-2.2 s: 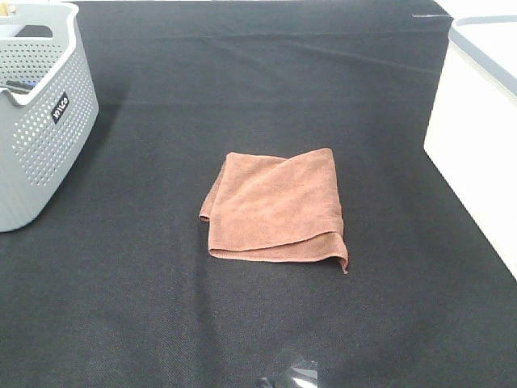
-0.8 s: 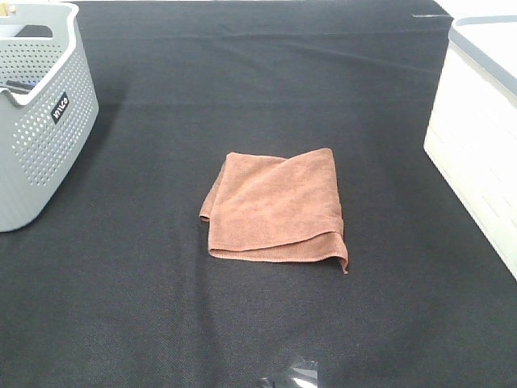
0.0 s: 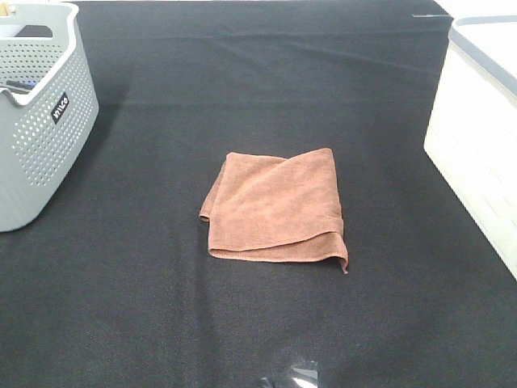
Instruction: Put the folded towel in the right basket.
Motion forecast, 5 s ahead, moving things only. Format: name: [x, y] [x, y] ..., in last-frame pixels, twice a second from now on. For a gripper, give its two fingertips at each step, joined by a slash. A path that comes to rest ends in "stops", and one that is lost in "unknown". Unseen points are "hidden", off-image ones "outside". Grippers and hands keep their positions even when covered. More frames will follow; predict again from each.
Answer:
black robot gripper: outside outside outside outside outside outside [282, 122]/[350, 135] [291, 135]/[355, 151] [306, 158]/[364, 177] [310, 171]/[365, 191] [301, 178]/[350, 195]

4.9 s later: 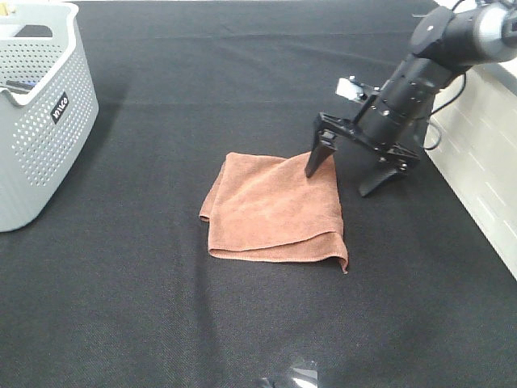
folded orange towel: [275, 208] [266, 210] [257, 212] [260, 176] hidden hidden hidden hidden hidden hidden hidden
black robot gripper: [309, 175]/[363, 195] [281, 187]/[315, 196] [254, 198]/[266, 196] [242, 154]/[251, 148] outside outside outside outside outside outside outside

